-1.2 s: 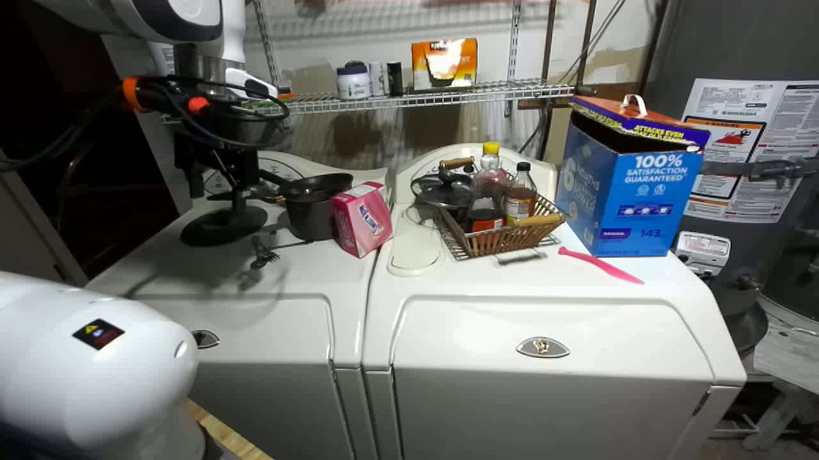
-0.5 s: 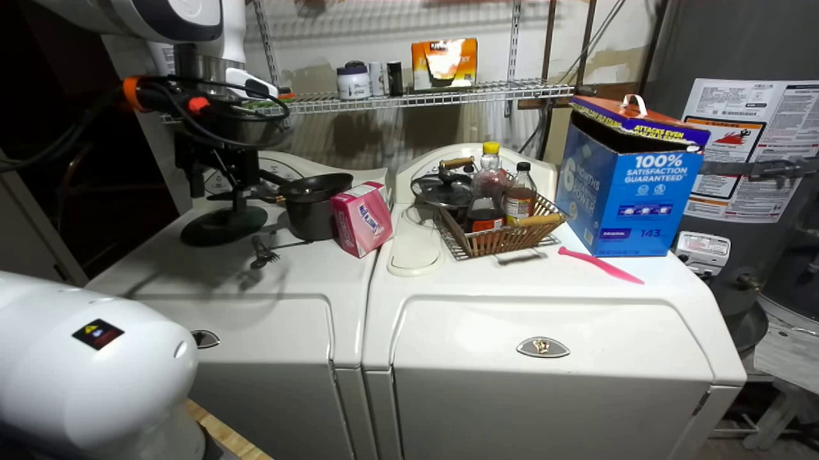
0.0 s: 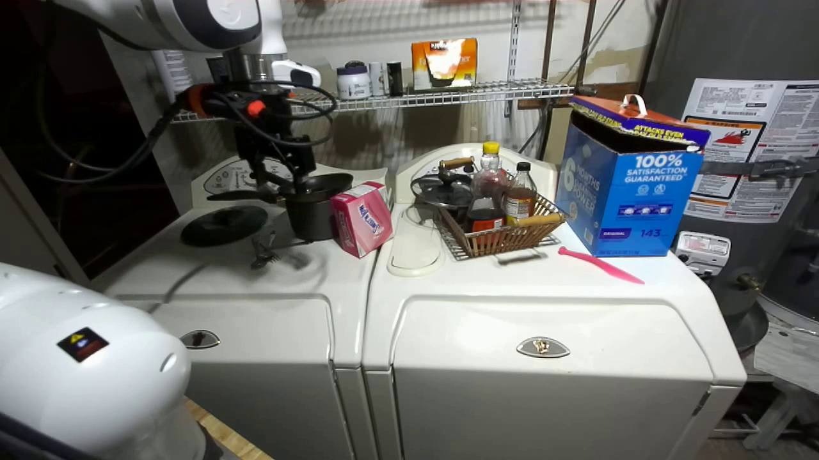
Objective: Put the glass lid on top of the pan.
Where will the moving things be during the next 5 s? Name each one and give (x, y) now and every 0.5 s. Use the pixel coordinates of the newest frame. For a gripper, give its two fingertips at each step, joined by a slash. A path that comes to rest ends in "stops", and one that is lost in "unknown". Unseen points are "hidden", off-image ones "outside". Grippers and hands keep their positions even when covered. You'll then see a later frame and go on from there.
glass lid with black knob: (445, 190) (445, 190) (445, 190) (445, 190) (445, 190) (445, 190) (445, 190) (445, 190) (445, 187) (439, 175) (412, 151)
gripper: (300, 194)/(265, 184) (377, 180)/(344, 172) (423, 162)/(395, 153) (432, 162)/(405, 153) (456, 172)/(432, 161) (447, 184)/(429, 172) (449, 181)/(432, 169) (455, 183)/(439, 172) (451, 183)/(441, 176) (445, 167)/(434, 160) (421, 135)/(408, 131)

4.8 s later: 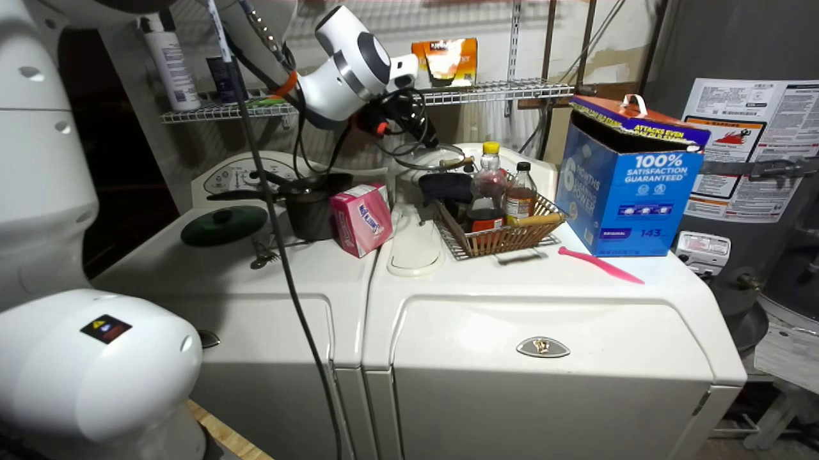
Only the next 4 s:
glass lid with black knob: (429, 156) (388, 143) (346, 156) (329, 165) (320, 176) (314, 181) stops
gripper: (434, 145)/(422, 140) (394, 130)/(379, 126) (343, 147)/(325, 145) (339, 150)/(321, 147) (327, 164)/(308, 162) (321, 164)/(302, 165) (316, 169)/(298, 172) (313, 149)/(283, 155) (288, 139)/(255, 139)

